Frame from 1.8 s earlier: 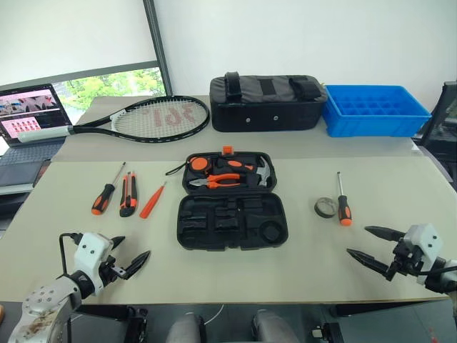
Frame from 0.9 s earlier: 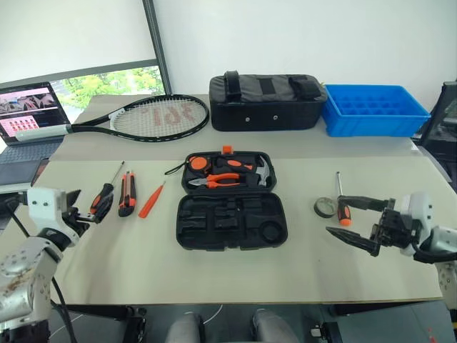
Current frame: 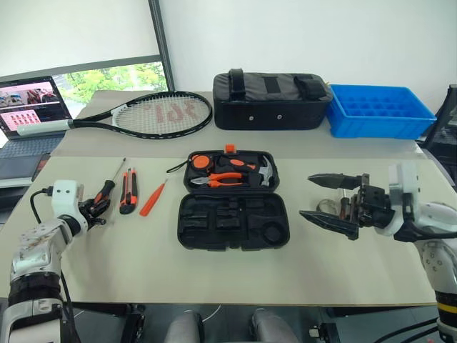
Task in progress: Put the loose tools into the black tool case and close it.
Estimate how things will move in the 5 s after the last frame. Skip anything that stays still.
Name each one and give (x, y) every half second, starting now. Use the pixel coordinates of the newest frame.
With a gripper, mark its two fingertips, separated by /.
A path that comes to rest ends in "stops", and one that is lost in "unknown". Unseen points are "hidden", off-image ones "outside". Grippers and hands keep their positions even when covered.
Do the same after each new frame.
black and orange Phillips screwdriver: (108, 189) (144, 178) (194, 179) (208, 188) (221, 198) (224, 200) stops
black and orange flathead screwdriver: (345, 206) (350, 208) (353, 210) stops
orange voltage tester: (154, 199) (157, 198) (159, 197) (159, 197) (159, 197) hidden hidden hidden (161, 198) stops
orange and black utility knife: (129, 191) (133, 191) (136, 190) (137, 190) (138, 190) stops
roll of black tape: (328, 209) (332, 211) (335, 212) stops
left gripper: (101, 198)/(110, 200) (134, 184)/(140, 191) (179, 179)/(182, 191) (191, 183)/(192, 197) (203, 188)/(202, 204) (219, 177)/(220, 194) (227, 186)/(227, 198) (235, 196)/(234, 201) (237, 184)/(236, 194) (228, 170)/(235, 193) (215, 161)/(233, 201)
right gripper: (307, 178)/(298, 212) (318, 180)/(309, 212) (334, 183)/(323, 214) (348, 187)/(335, 218) (362, 191)/(346, 221) (363, 191)/(348, 222) (362, 193)/(346, 224) (360, 195)/(345, 226) (364, 198)/(344, 222) (371, 207)/(345, 219) (378, 220)/(348, 223)

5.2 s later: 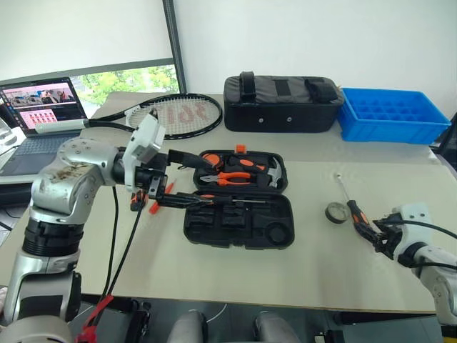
black and orange flathead screwdriver: (353, 207) (344, 194) (271, 187) (256, 203) (251, 208) stops
left gripper: (214, 165)/(214, 202) (201, 169)/(202, 204) (171, 180)/(177, 214) (166, 182)/(175, 216) (165, 182)/(175, 217) (164, 180)/(175, 213) (150, 180)/(166, 206) (135, 181)/(158, 199) (135, 189)/(161, 199) (146, 198)/(172, 202) (156, 192)/(171, 195)
right gripper: (366, 221)/(354, 224) (360, 207)/(351, 212) (294, 189)/(289, 200) (276, 198)/(277, 209) (267, 196)/(269, 210) (263, 179)/(259, 199) (268, 177)/(264, 196) (274, 175)/(269, 194) (296, 174)/(289, 199) (327, 178)/(321, 204) (329, 176)/(324, 204)

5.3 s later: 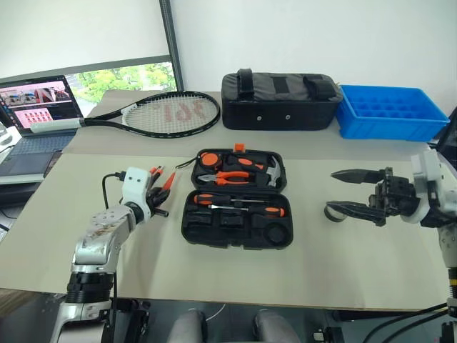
orange voltage tester: (166, 186) (195, 195) (218, 213) stops
orange and black utility knife: (144, 184) (146, 184) (146, 184) (146, 184) (147, 184) (147, 185) (146, 186) (145, 185) (146, 184) (146, 183) (163, 175)
left gripper: (161, 188)/(170, 191) (192, 192)/(196, 200) (214, 207)/(215, 219) (219, 205)/(219, 221) (226, 199)/(226, 215) (232, 199)/(232, 204) (226, 207)/(225, 211) (208, 181)/(212, 187) (162, 167)/(176, 180) (137, 175)/(153, 187) (160, 174)/(170, 183)
right gripper: (331, 175)/(326, 204) (333, 180)/(329, 212) (334, 186)/(331, 219) (336, 189)/(332, 222) (335, 187)/(332, 220) (335, 186)/(331, 218) (335, 189)/(331, 221) (328, 179)/(324, 212) (322, 168)/(317, 200) (320, 167)/(315, 198) (321, 172)/(316, 203)

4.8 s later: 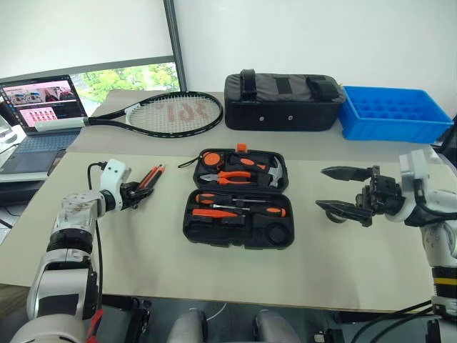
orange and black utility knife: (146, 183) (189, 162) (228, 228) (226, 230) (226, 232) (227, 233) (228, 233) (228, 233) (228, 233) stops
left gripper: (143, 184)/(154, 189) (186, 159)/(193, 174) (225, 224)/(224, 237) (222, 225)/(220, 239) (230, 222)/(228, 230) (240, 220)/(238, 225) (244, 222)/(241, 226) (245, 222)/(243, 226) (237, 206)/(235, 221) (220, 182)/(219, 216) (208, 184)/(208, 224)
right gripper: (321, 171)/(315, 202) (323, 173)/(318, 204) (326, 180)/(322, 212) (327, 182)/(322, 214) (328, 182)/(323, 214) (328, 181)/(323, 213) (329, 182)/(323, 214) (329, 187)/(323, 219) (332, 197)/(325, 225) (337, 205)/(330, 225) (337, 211)/(335, 216)

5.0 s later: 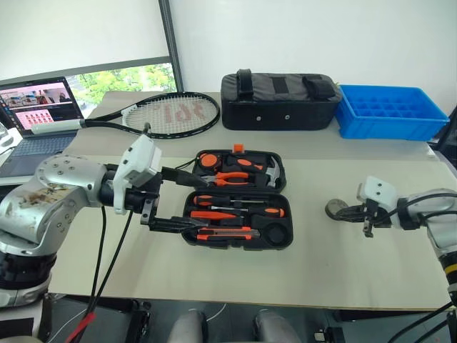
black and orange flathead screwdriver: (253, 211) (254, 211) (254, 211) (253, 211) (253, 211) (253, 211) (253, 211) (252, 211) (255, 213) (254, 209) (248, 200)
orange and black utility knife: (224, 233) (224, 233) (224, 233) (224, 233) (224, 233) (224, 233) (224, 233) (223, 234) (227, 239) (227, 234) (222, 223)
roll of black tape: (337, 209) (304, 211) (277, 225) (272, 234) (274, 234) (275, 233) (275, 234) (276, 234) (281, 234) (280, 228) (273, 221)
black tool case with orange latch: (237, 201) (238, 201) (238, 201) (237, 201) (236, 201) (236, 201) (236, 201) (236, 201) (237, 203) (236, 196) (233, 182)
left gripper: (208, 184)/(208, 224) (207, 184)/(208, 224) (204, 185)/(206, 224) (194, 185)/(198, 222) (189, 186)/(193, 222) (186, 180)/(190, 205) (181, 165)/(184, 172) (188, 168)/(191, 171) (195, 173)/(197, 178) (190, 166)/(191, 170) (183, 155)/(184, 160)
right gripper: (337, 211)/(335, 216) (304, 215)/(302, 221) (279, 226)/(280, 242) (265, 218)/(269, 249) (262, 207)/(265, 241) (269, 195)/(271, 219) (276, 176)/(276, 184) (276, 172)/(276, 176) (275, 171)/(275, 175) (277, 167)/(277, 171) (283, 160)/(282, 165)

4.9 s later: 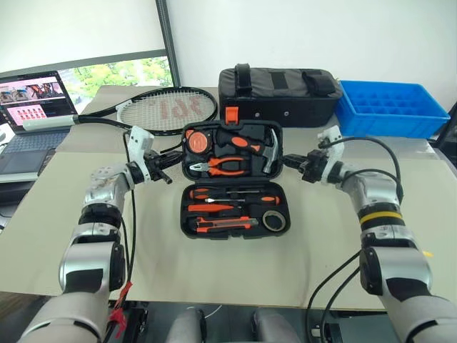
black tool case with orange latch: (233, 180) (233, 192) (235, 208) (233, 207) (228, 182) (227, 182) (229, 183) (228, 183) (224, 183) stops
left gripper: (184, 152)/(185, 156) (180, 167)/(182, 174) (174, 192)/(178, 214) (148, 156)/(164, 177) (203, 121)/(216, 146) (226, 161)/(235, 184) (229, 164)/(239, 184) stops
right gripper: (282, 157)/(281, 161) (288, 171)/(284, 179) (294, 205)/(291, 226) (270, 251)/(270, 273) (277, 181)/(268, 195) (268, 202)/(258, 216) (258, 202)/(245, 212) (252, 203)/(244, 209) (242, 202)/(237, 206) (238, 201)/(233, 205) (244, 200)/(238, 205)

